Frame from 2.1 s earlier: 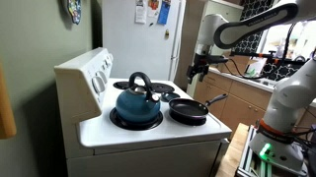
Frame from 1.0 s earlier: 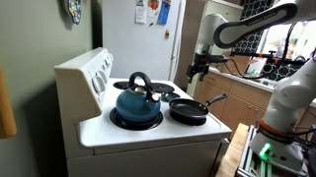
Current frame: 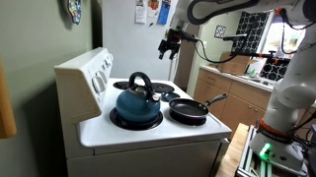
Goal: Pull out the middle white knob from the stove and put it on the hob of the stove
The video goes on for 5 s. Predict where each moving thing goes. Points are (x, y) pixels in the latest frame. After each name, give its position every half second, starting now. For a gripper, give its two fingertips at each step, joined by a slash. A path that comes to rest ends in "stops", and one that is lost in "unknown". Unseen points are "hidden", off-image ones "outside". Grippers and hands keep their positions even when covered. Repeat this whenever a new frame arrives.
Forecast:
gripper: (170, 59)/(160, 59) (168, 59)/(159, 59) (166, 58)/(157, 58) (151, 53)/(143, 52) (144, 52)/(137, 50) (140, 52)/(133, 49) (126, 58)/(119, 53) (124, 59)/(116, 54) (123, 60)/(115, 54) (121, 62)/(114, 55) (125, 63)/(117, 56)

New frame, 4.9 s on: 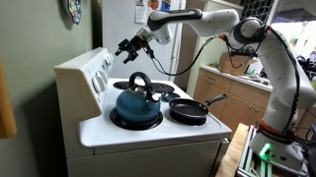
white stove knob: (107, 62) (107, 62) (107, 62) (107, 62) (107, 62) (107, 62) (107, 62) (107, 62) (108, 62) (111, 64) (116, 65)
gripper: (124, 63)/(116, 56) (124, 62)/(117, 55) (119, 65)/(112, 58) (114, 64)/(108, 58) (111, 65)/(106, 60) (111, 65)/(107, 60) (110, 64)/(107, 61) (111, 64)/(109, 62) (111, 64)/(109, 62) (118, 66)/(116, 65) (119, 66)/(118, 66)

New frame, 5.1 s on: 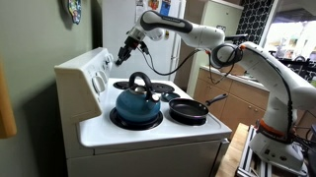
white stove knob: (117, 65) (115, 64) (116, 68) (119, 72) (126, 81) (130, 84) hidden hidden hidden hidden hidden
gripper: (119, 65)/(118, 65) (118, 64)/(117, 64) (118, 68)/(117, 68) (122, 72)/(120, 72) (128, 81)/(126, 80) (139, 86)/(137, 86) (141, 89)/(139, 89) (142, 92)/(140, 92) (145, 87)/(138, 87) (148, 75)/(139, 76) (159, 54)/(149, 57)

